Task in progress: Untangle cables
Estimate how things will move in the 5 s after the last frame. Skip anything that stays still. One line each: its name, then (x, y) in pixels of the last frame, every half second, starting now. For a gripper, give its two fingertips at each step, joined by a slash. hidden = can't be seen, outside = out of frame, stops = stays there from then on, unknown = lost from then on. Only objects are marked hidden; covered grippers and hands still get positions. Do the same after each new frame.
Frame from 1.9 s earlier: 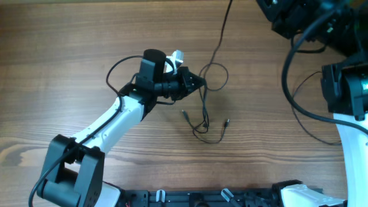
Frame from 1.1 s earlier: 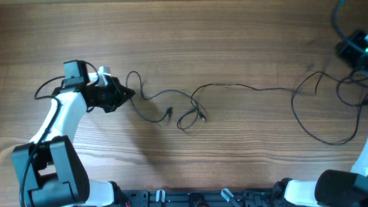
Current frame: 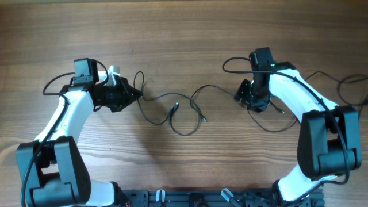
short black cable: (163, 102) (163, 102) (163, 102) (167, 96) (172, 88) (178, 80) (179, 78) (181, 79) (185, 83) (184, 84) (182, 86)
long black cable: (255, 103) (253, 103) (251, 102) (273, 86) (298, 68) (323, 50) (331, 63) (336, 78) (340, 82) stops
robot's left gripper: (142, 94)/(142, 94) (142, 95)/(142, 95) (142, 95)/(142, 95) (142, 95)/(142, 95) (142, 95)/(142, 95) (142, 95)/(142, 95) (143, 96)/(143, 96) (156, 76)/(156, 76) (181, 103)/(181, 103) (180, 102)/(180, 102) (180, 65)/(180, 65)
robot's right gripper: (236, 101)/(248, 108) (228, 87)/(234, 94) (231, 90)/(233, 93) (230, 85)/(233, 93) (231, 87)/(231, 88) outside (366, 41)/(367, 41) (309, 37)/(326, 52) (214, 63)/(233, 65) (199, 66)/(199, 66) (184, 89)/(185, 89)

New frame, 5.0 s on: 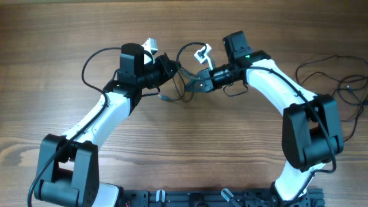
short black cable: (182, 86) (182, 86) (182, 88) (210, 72) (292, 49) (341, 62) (329, 85) (331, 93) stops
robot's left gripper: (180, 64)/(180, 64) (180, 72)/(180, 72) (179, 71)/(179, 71) (174, 80)/(180, 72) (139, 95)/(150, 87) (138, 99)/(149, 91) (139, 97)/(149, 90) (134, 100)/(159, 97) (113, 113)/(140, 104) (102, 115)/(132, 111) (104, 134)/(133, 129)
robot's right gripper: (186, 89)/(186, 88) (181, 90)/(182, 90) (183, 89)/(186, 88) (188, 88)/(188, 88) (332, 33)/(332, 33) (355, 32)/(355, 32) (365, 85)/(365, 114) (256, 64)/(281, 67) (249, 78)/(277, 79) (259, 99)/(291, 96) (261, 95)/(293, 94)

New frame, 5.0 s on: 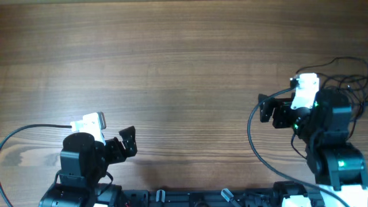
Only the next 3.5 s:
robot's left gripper: (104, 134)/(133, 129) (104, 135)/(134, 129) (104, 135)/(134, 129) (104, 135)/(134, 129) (102, 128)/(131, 122) (100, 105)/(128, 106) (108, 109)/(137, 112) (108, 109)/(137, 112)
robot's right gripper: (261, 95)/(293, 94) (268, 104)/(306, 95) (254, 110)/(286, 103) stops

